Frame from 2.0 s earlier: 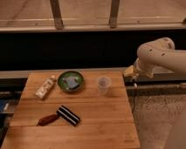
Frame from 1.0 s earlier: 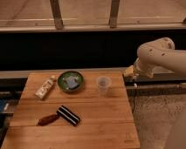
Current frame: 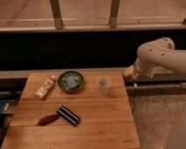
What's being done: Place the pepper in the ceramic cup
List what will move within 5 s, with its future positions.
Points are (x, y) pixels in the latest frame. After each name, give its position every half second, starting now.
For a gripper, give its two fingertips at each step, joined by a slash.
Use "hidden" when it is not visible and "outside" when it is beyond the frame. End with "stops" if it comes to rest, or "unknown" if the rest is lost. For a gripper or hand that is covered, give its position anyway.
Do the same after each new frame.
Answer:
robot's right gripper: (125, 76)/(147, 76) (121, 73)/(142, 72) (100, 71)/(120, 65) (83, 75)/(102, 65) (83, 75)/(102, 65) (77, 78)/(94, 66) (61, 86)/(75, 71) (50, 99)/(61, 81) (49, 100)/(60, 82) (42, 105)/(51, 85) (37, 112)/(44, 93)

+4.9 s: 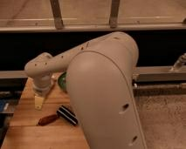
robot's right gripper: (39, 110)/(46, 91) (37, 114)/(43, 95) (34, 115)/(38, 97) (35, 123)/(40, 106) (37, 127)/(42, 109) (36, 127)/(41, 109) (40, 128)/(45, 110) (43, 131)/(49, 112) (44, 132)/(50, 115) (43, 131)/(48, 117) (45, 126)/(46, 123)

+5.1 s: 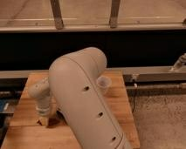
dark red dried pepper: (48, 122) (47, 121) (53, 107) (60, 94) (68, 91) (72, 89) (77, 85) (83, 79) (86, 79) (89, 78) (94, 75)
robot's right gripper: (45, 125)/(46, 123) (44, 123)/(44, 122) (49, 109)/(49, 108) (57, 95)/(58, 94) (68, 90)/(69, 89) (67, 91)/(68, 90) (73, 85)/(74, 84) (81, 79)/(82, 78) (86, 78)/(87, 77) (86, 78)/(87, 77) (91, 74)/(92, 74)

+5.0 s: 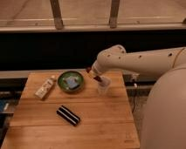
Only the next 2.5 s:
dark red dried pepper: (94, 75) (96, 76) (99, 77) (101, 76) (102, 77) (101, 77)
robot's right gripper: (91, 74)/(92, 74) (93, 75)/(94, 74) (96, 76)/(96, 75) (98, 75)/(99, 74) (98, 76)/(101, 74) (92, 79)/(103, 73)

